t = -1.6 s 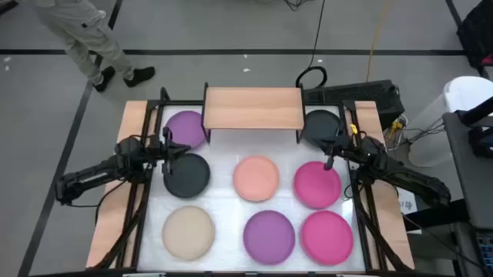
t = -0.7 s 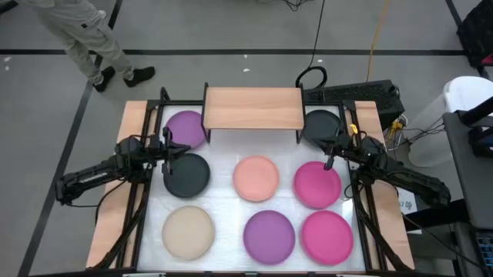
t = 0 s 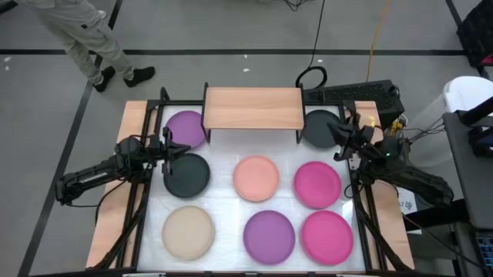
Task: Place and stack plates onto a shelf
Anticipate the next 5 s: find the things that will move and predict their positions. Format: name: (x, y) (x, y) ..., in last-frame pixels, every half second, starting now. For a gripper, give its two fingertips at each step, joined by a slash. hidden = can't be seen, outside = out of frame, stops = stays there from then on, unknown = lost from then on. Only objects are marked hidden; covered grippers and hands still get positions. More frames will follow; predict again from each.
dark green plate: (321, 129) (321, 129) (321, 129) (321, 129) (321, 128) (322, 125) (322, 122) (321, 92) (283, 98) (278, 105) (279, 109)
robot's right gripper: (328, 123)/(328, 123) (315, 122)/(315, 122) (318, 126)/(318, 126) (309, 144)/(309, 144) (309, 148)/(313, 142) (314, 143)/(318, 139) (312, 135)/(312, 135) (311, 109)/(311, 109) (282, 120)/(282, 120) (275, 126)/(275, 126) (271, 131)/(272, 129)

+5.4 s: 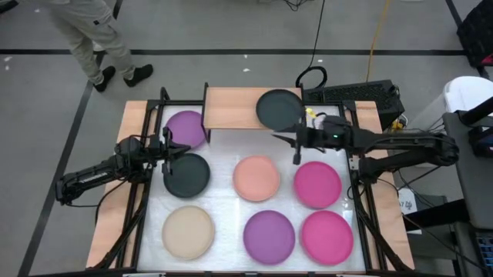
robot's left gripper: (191, 148)/(191, 148) (191, 148)/(191, 148) (191, 148)/(191, 148) (191, 147)/(191, 148) (188, 138)/(188, 138) (195, 131)/(195, 131) (200, 136)/(200, 136) (191, 139)/(192, 141) (191, 140)/(195, 147) (190, 147)/(194, 152) (189, 141)/(193, 146)
robot's right gripper: (275, 133)/(275, 131) (294, 143)/(294, 141) (294, 145)/(294, 144) (293, 160)/(293, 158) (297, 158)/(297, 156) (298, 157)/(298, 156) (299, 156)/(300, 155) (299, 157)/(299, 155) (301, 156)/(301, 155) stops

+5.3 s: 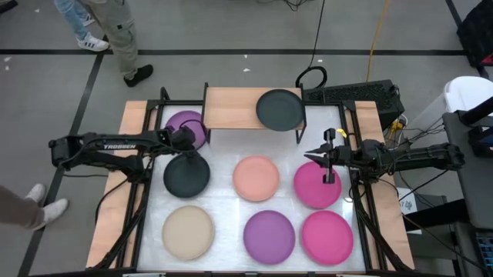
purple plate: (186, 130) (183, 126) (180, 127) (179, 125) (172, 113) (194, 82) (253, 87) (278, 101) (279, 107) stops
robot's left gripper: (188, 141)/(193, 146) (190, 143)/(195, 148) (193, 142)/(198, 147) (188, 145)/(192, 149) (189, 134)/(189, 134) (197, 100)/(198, 100) (258, 109)/(258, 110) (276, 124)/(276, 125) (276, 120)/(276, 128) (265, 103)/(268, 114) (248, 118)/(252, 128)
robot's right gripper: (304, 154)/(304, 153) (304, 155)/(304, 153) (304, 155)/(304, 153) (304, 155)/(304, 153) (304, 155)/(304, 153) (304, 150)/(304, 149) (311, 143)/(311, 142) (316, 142)/(316, 141) (315, 143)/(315, 141) (314, 145)/(314, 144) (305, 153)/(305, 152)

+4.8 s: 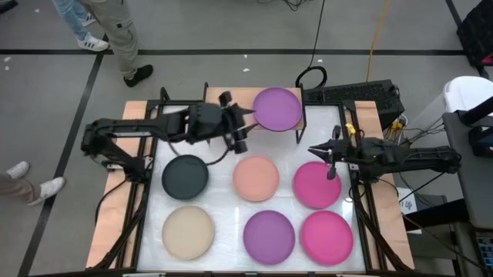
hot pink plate: (317, 185) (317, 185) (317, 185) (317, 185) (317, 185) (314, 177) (303, 170) (302, 157) (294, 137) (283, 118) (276, 107)
robot's left gripper: (255, 111)/(258, 122) (241, 131)/(245, 141) (239, 145)/(242, 155) stops
robot's right gripper: (308, 150)/(308, 148) (305, 164)/(305, 162) (311, 179)/(311, 178) (302, 187)/(302, 181) (299, 200)/(299, 192) (299, 199)/(300, 192) (301, 191)/(301, 191) (307, 178)/(307, 178) (294, 149)/(294, 149) (282, 126)/(282, 126) (276, 128)/(277, 127)

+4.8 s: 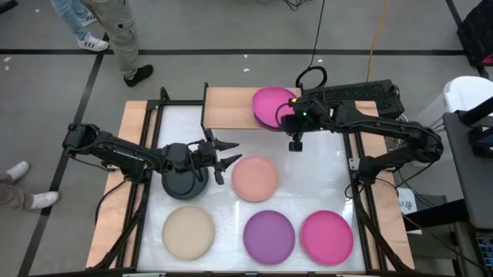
peach plate: (255, 178) (255, 178) (255, 178) (255, 178) (255, 178) (252, 173) (256, 153) (271, 115) (277, 104) stops
robot's left gripper: (239, 145)/(242, 155) (239, 145)/(242, 155) (241, 160)/(242, 171) (243, 186)/(241, 195) (242, 189)/(239, 198) (242, 190)/(242, 191) (249, 183)/(249, 184) (262, 138)/(262, 139) (269, 122)/(269, 123) (267, 115)/(266, 122) (260, 104)/(262, 116)
robot's right gripper: (278, 127)/(278, 127) (279, 131)/(279, 124) (298, 146)/(298, 135) (300, 163)/(299, 153) (302, 165)/(301, 154) (302, 165)/(300, 154) (305, 163)/(303, 153) stops

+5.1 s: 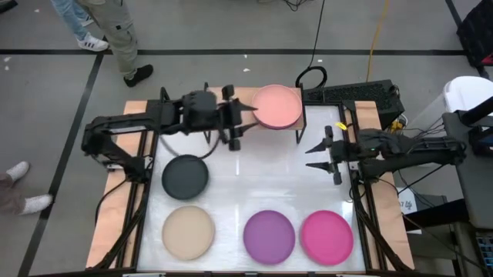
hot pink plate: (327, 238) (327, 238) (327, 238) (327, 238) (327, 238) (325, 237) (319, 230) (298, 197) (277, 164) (255, 138) (234, 113)
robot's left gripper: (257, 108)/(259, 121) (244, 137)/(245, 145) (230, 148)/(230, 154) (230, 150)/(230, 156) (230, 150)/(230, 156) (229, 149)/(230, 156) (229, 149)/(230, 156) (229, 149)/(230, 155) (217, 134)/(218, 141) (212, 129)/(214, 136) (215, 133)/(216, 139)
robot's right gripper: (306, 165)/(304, 155) (304, 183)/(302, 174) (311, 194)/(309, 186) (313, 204)/(311, 196) (317, 215)/(315, 208) (316, 214)/(315, 207) (317, 210)/(317, 210) (315, 202)/(315, 202) (291, 135)/(291, 134) (257, 85)/(257, 85) (241, 86)/(241, 86)

